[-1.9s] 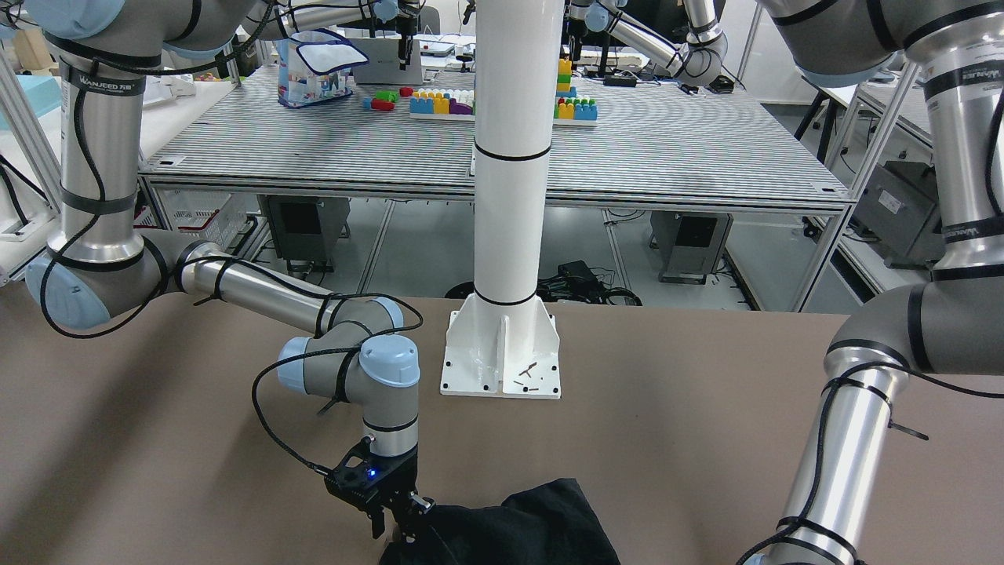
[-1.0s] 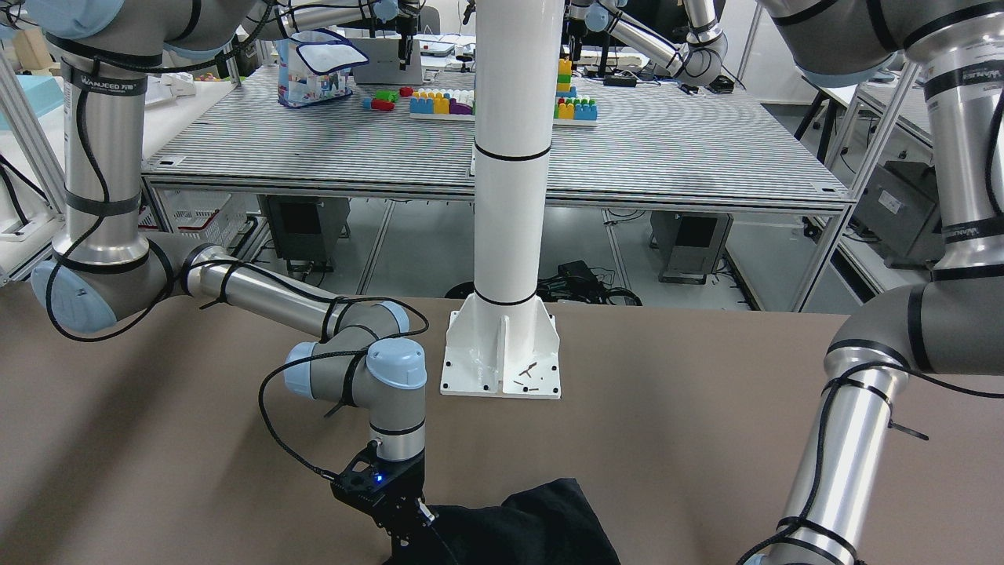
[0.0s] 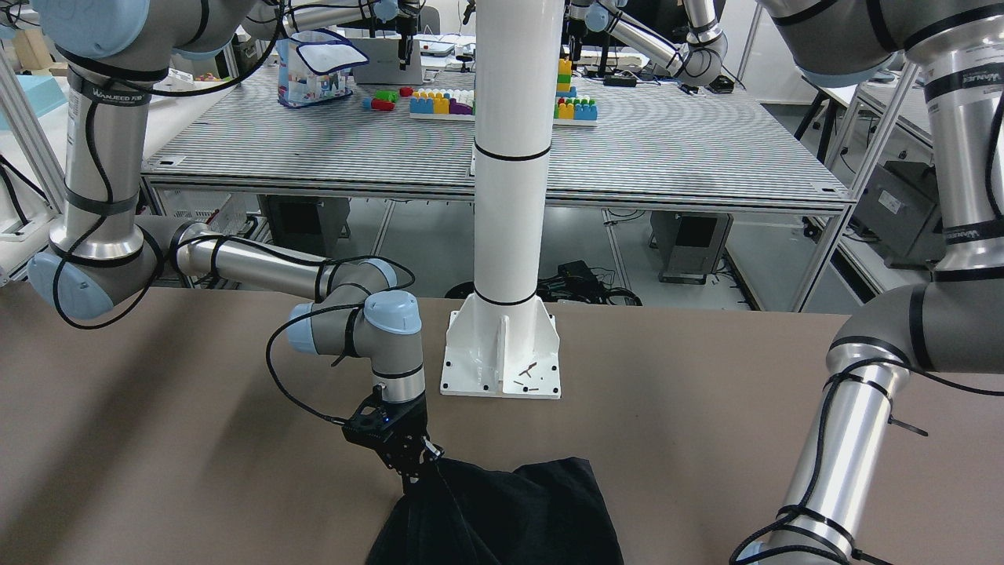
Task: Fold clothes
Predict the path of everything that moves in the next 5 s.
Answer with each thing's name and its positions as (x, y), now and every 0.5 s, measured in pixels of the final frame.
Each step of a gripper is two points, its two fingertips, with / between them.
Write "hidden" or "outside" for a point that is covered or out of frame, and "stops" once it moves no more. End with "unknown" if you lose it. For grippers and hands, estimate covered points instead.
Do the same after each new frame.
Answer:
black garment: (500, 519) (500, 517) (499, 515) (499, 515) (499, 515) (498, 515) (492, 514) (487, 514) (482, 512) stops
left gripper: (409, 480)/(414, 482) (400, 477)/(430, 472) (399, 476)/(444, 466) (415, 477)/(454, 467) (431, 478)/(463, 468) (441, 478)/(466, 469) (426, 474)/(444, 468) (411, 470)/(421, 467) (400, 468)/(410, 464) (395, 468)/(422, 460) (382, 474)/(423, 462)

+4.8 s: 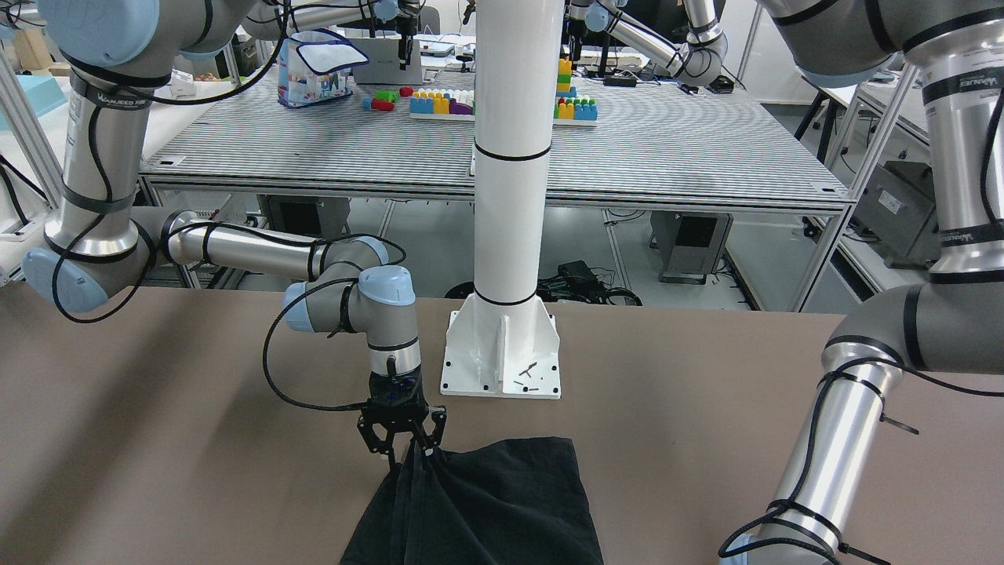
left gripper: (392, 468)/(428, 457) (369, 482)/(416, 470) (345, 497)/(405, 483) (336, 502)/(400, 488) (337, 501)/(401, 487) (337, 501)/(401, 487) (337, 501)/(402, 487) (337, 501)/(402, 487) (342, 497)/(405, 485) (358, 486)/(414, 480) (373, 475)/(423, 475)
right gripper: outside outside (618, 530)/(675, 541) (606, 513)/(659, 524) (587, 484)/(633, 495) (567, 456)/(608, 467) (559, 442)/(589, 452) (562, 445)/(577, 451) stops

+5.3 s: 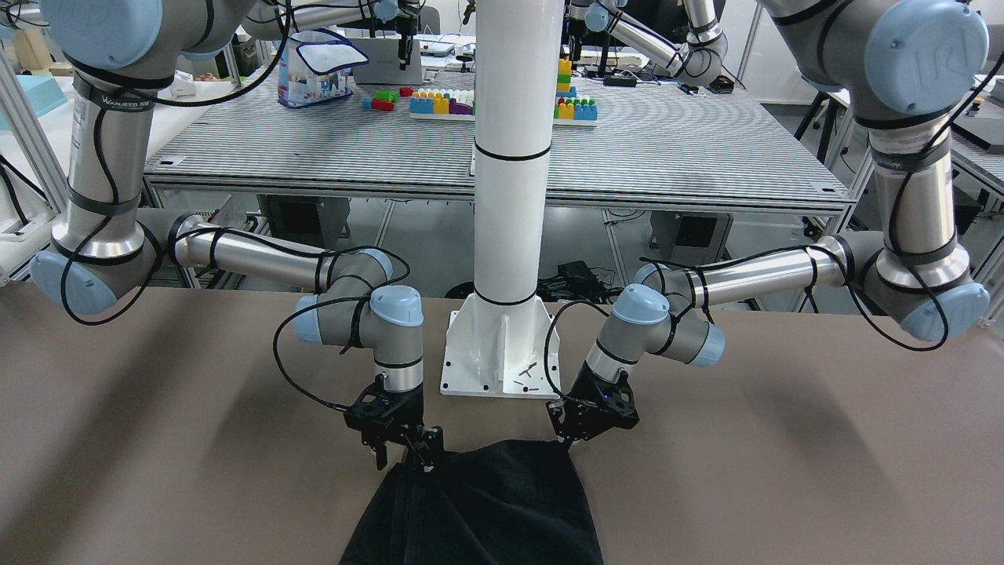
black garment: (479, 508) (479, 508) (479, 508) (479, 508) (480, 495) (482, 479) (478, 502) (458, 529) (461, 547) (460, 556) hidden
left gripper: (381, 469)/(428, 472) (390, 466)/(424, 468) (399, 462)/(420, 464) (408, 459)/(416, 460) (410, 428)/(416, 429) (411, 393)/(417, 393) (388, 443)/(394, 443) (365, 496)/(372, 497) (352, 546)/(360, 547) outside outside
right gripper: (565, 447)/(569, 449) (564, 446)/(569, 447) (564, 444)/(568, 446) (563, 443)/(568, 444) (565, 419)/(569, 420) (566, 392)/(571, 393) (582, 444)/(588, 446) (588, 525)/(595, 527) outside outside outside

